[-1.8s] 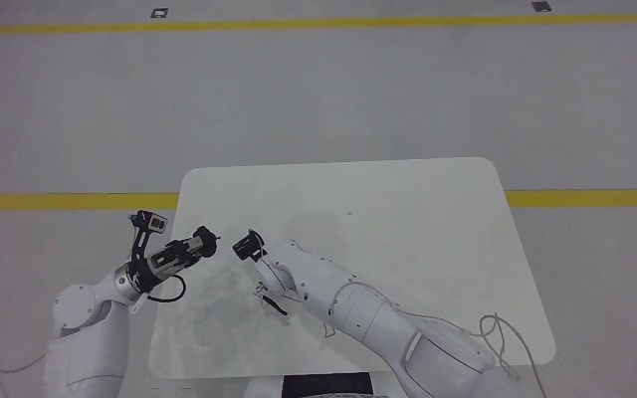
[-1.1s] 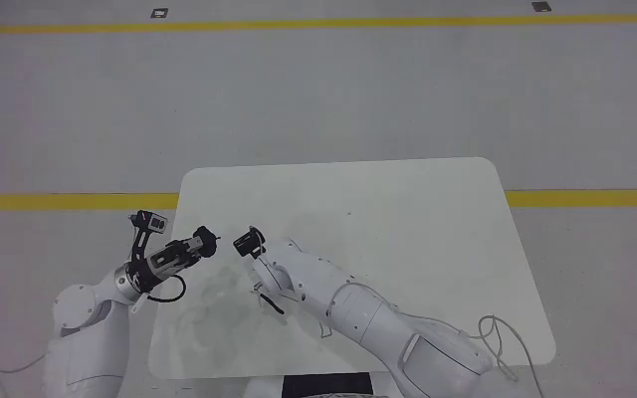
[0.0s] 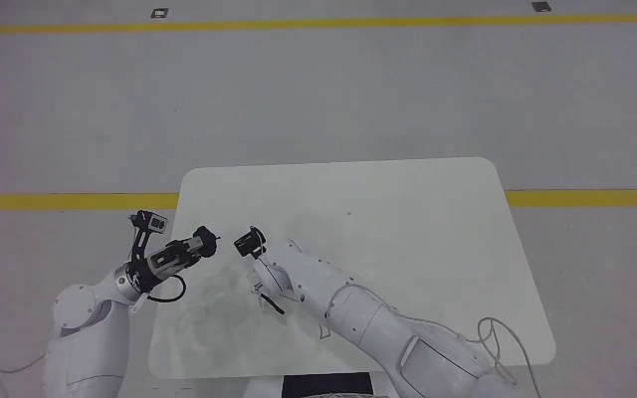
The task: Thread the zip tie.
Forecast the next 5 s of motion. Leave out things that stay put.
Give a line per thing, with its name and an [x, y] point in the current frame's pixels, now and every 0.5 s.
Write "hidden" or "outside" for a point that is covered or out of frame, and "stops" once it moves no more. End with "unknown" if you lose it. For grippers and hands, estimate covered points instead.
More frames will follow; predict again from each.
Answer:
robot's right gripper: [277, 276] [275, 276] [278, 280] [274, 279] [271, 283] [267, 282] [267, 281] [265, 275] [271, 262] [267, 255] [254, 210]

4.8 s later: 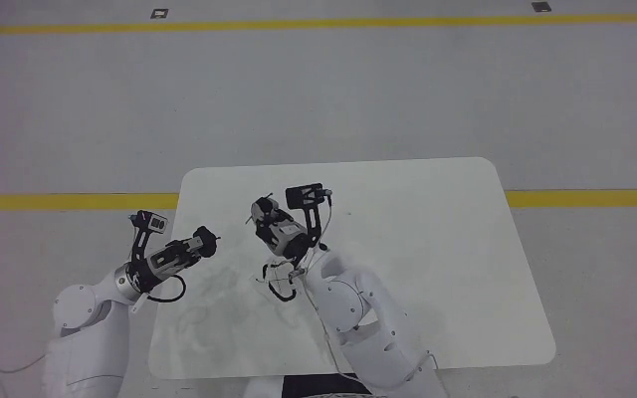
black zip tie: [258, 207] [255, 205] [253, 206] [247, 209] [242, 214] [243, 217] stops
black zip tie: [199, 246] [203, 244] [209, 242] stops
robot's left gripper: [206, 241] [206, 240] [219, 235] stops
robot's right gripper: [258, 211] [254, 210] [250, 210] [247, 214] [242, 218] [243, 221] stops

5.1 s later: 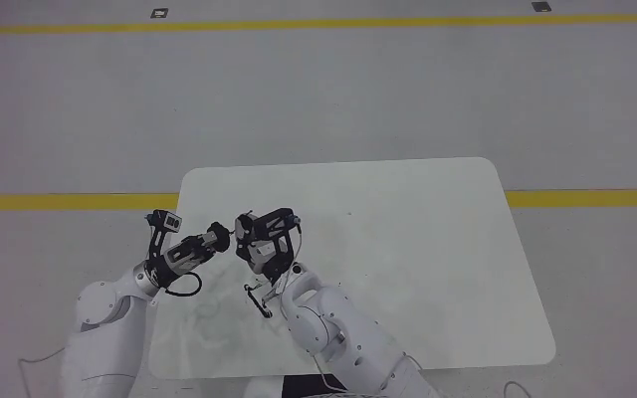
black zip tie: [240, 221] [240, 222] [239, 224] [239, 225] [239, 225] [239, 225] [236, 228] [232, 230] [230, 231] [222, 226] [213, 219]
black zip tie: [213, 241] [213, 241] [213, 241] [213, 241] [213, 241] [213, 241] [213, 241] [213, 241] [213, 241] [206, 236] [197, 230]
robot's left gripper: [219, 235] [219, 235] [219, 235] [219, 235] [219, 235] [219, 235] [219, 235] [219, 235] [219, 235] [219, 232] [207, 226]
robot's right gripper: [241, 226] [238, 228] [236, 228] [244, 225] [245, 223] [245, 222] [240, 225] [236, 226] [239, 224] [268, 229] [269, 230]

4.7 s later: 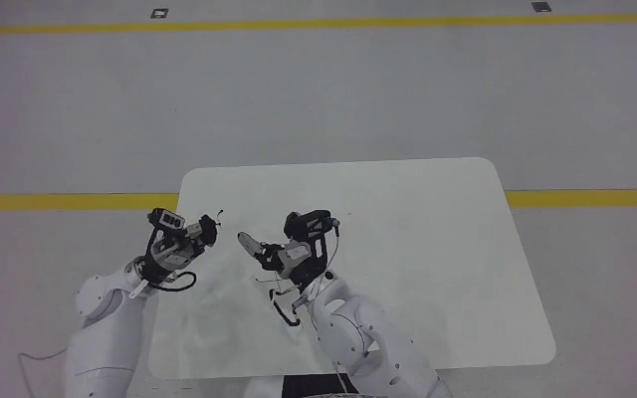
black zip tie: [218, 223] [209, 217] [208, 216] [209, 215] [209, 215] [208, 214] [211, 217] [218, 223] [230, 223] [232, 228] [235, 231]
robot's right gripper: [269, 230] [263, 235] [251, 246] [242, 244] [228, 232] [222, 230] [224, 227] [230, 227] [246, 228] [282, 212] [306, 210]

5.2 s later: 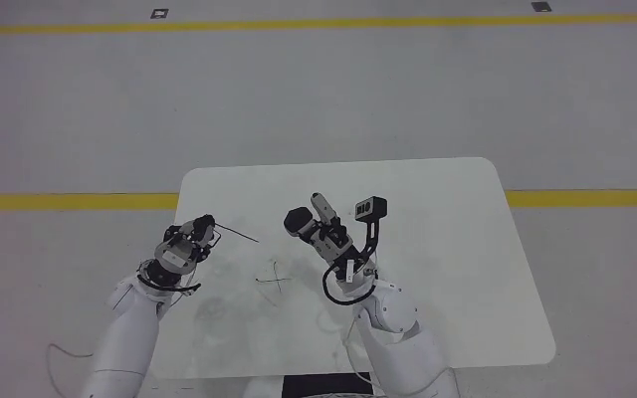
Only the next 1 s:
black zip tie: [236, 232] [236, 232] [247, 216]
black zip tie: [197, 229] [195, 225] [206, 215]
robot's left gripper: [204, 226] [201, 223] [214, 214]
robot's right gripper: [306, 210] [334, 196] [342, 194]

